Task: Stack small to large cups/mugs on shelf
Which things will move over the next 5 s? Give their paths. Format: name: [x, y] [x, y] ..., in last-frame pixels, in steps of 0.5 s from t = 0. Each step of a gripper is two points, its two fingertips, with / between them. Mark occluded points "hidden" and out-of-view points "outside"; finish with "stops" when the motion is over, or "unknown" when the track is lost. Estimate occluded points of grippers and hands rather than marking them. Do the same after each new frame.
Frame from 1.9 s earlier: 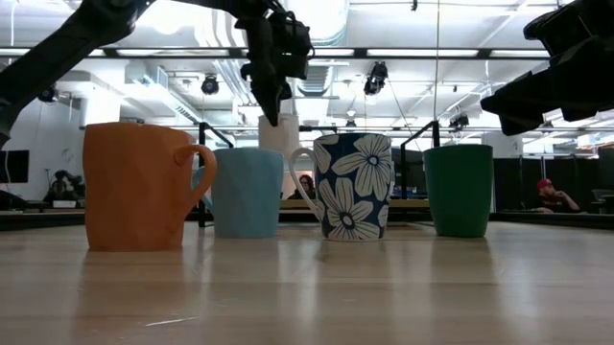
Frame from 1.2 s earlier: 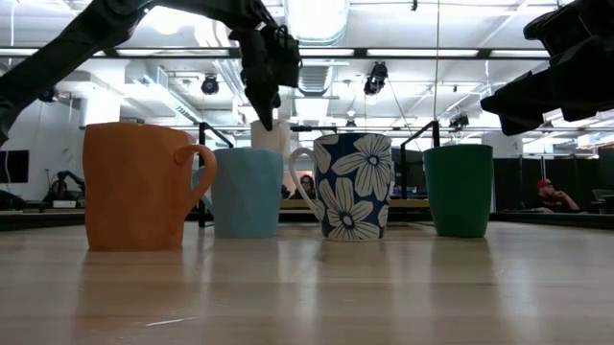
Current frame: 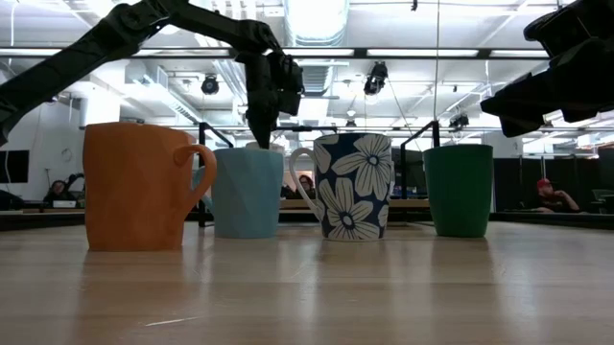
robot's left gripper: [264, 153]/[264, 153] [270, 159]/[270, 159] [267, 165]/[267, 165] [269, 163]/[269, 162] [267, 141]/[268, 137] [277, 67]/[283, 59] outside outside [178, 15]/[183, 3] [180, 43]/[185, 34] [177, 41]/[181, 32]
robot's right gripper: [499, 97]/[481, 107] [499, 97]/[481, 108] [499, 97]/[481, 108] [499, 97]/[481, 108] [499, 97]/[481, 108] [490, 98]/[474, 106] [459, 106]/[458, 113] [427, 30]/[429, 42] [401, 16]/[398, 29] [357, 62]/[353, 69] [269, 34]/[271, 44]

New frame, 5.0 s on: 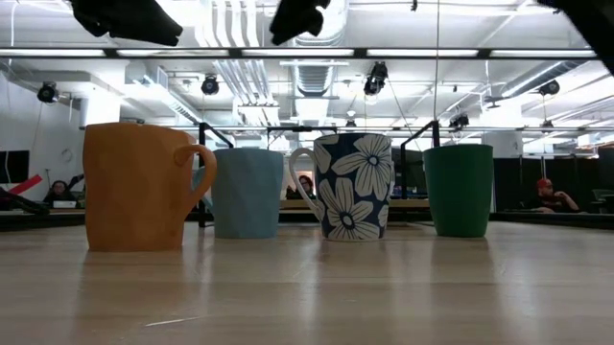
robot's left gripper: [177, 41]/[181, 32] [175, 41]/[177, 31] [173, 45]/[176, 36] [173, 46]/[175, 37] [167, 47]/[166, 38] [161, 55]/[159, 47] [161, 55]/[158, 47] [160, 55]/[158, 47] [154, 64]/[147, 54] [149, 82]/[138, 76] [149, 85]/[138, 81]
robot's right gripper: [269, 34]/[271, 44] [238, 29]/[240, 41] [224, 42]/[226, 54] [229, 55]/[223, 67] [240, 72]/[228, 85] [248, 86]/[233, 103] [255, 87]/[240, 105] [238, 71]/[215, 96] [234, 104]/[212, 121] [243, 144]/[223, 146] [225, 143]/[208, 139]

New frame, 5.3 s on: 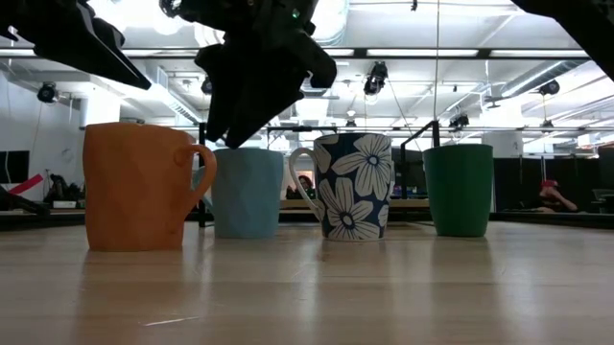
orange mug: [142, 186] [142, 186] [142, 186] [142, 186] [142, 186] [142, 186] [152, 182] [165, 177] [174, 174] stops
robot's right gripper: [228, 145]/[210, 139] [221, 130]/[203, 123] [219, 109]/[192, 104] [180, 90]/[157, 81] [175, 83]/[151, 84] [176, 131]/[153, 127] [219, 150]/[192, 150] [238, 161]/[211, 160] [240, 163]/[214, 161] [242, 160]/[212, 159] [231, 158]/[210, 156]

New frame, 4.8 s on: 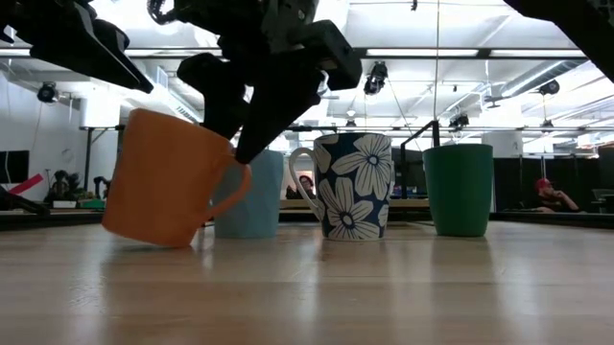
orange mug: [170, 178] [195, 181] [240, 182] [261, 151] [260, 78] [276, 48] [306, 88] [318, 115] [327, 120] [333, 134] [335, 146]
robot's right gripper: [238, 159]/[208, 157] [210, 151]/[210, 151] [283, 137]/[282, 137] [285, 136]/[285, 136] [280, 58]/[280, 58] outside [314, 61]/[314, 61] [321, 90]/[321, 90] [333, 98]/[333, 98] [331, 112]/[331, 112] [330, 127]/[330, 127]

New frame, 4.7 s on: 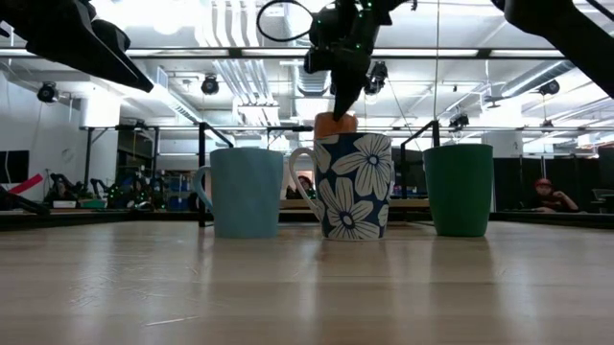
orange mug: [335, 141] [334, 149] [334, 157] [334, 162] [334, 162] [335, 163] hidden hidden hidden hidden hidden
robot's right gripper: [334, 122]/[334, 122] [326, 126]/[326, 126] [326, 138]/[326, 138] [330, 150]/[330, 150] [329, 150]/[329, 150] [329, 150]/[329, 150] [330, 151]/[330, 151] [330, 151]/[330, 151] [330, 154]/[330, 155] [328, 154]/[328, 154] [331, 160]/[331, 160]

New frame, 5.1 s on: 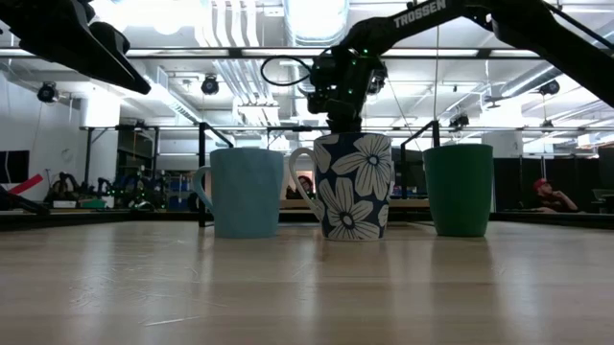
robot's left gripper: [149, 91]/[134, 84] [148, 91]/[134, 84] [146, 97]/[130, 91] [151, 92]/[137, 89] [159, 84]/[149, 87] [162, 80]/[149, 90] [169, 91]/[155, 105] [177, 82]/[158, 91] [185, 111]/[155, 117] [213, 100]/[191, 93] [220, 153]/[202, 150]
robot's right gripper: [331, 161]/[331, 161] [325, 152]/[327, 153] [316, 95]/[318, 96] [304, 63]/[307, 66] [296, 49]/[299, 53] [307, 50]/[309, 54] [329, 39]/[328, 51] [421, 81]/[401, 96] outside/[497, 36] outside/[551, 7] outside/[606, 20]

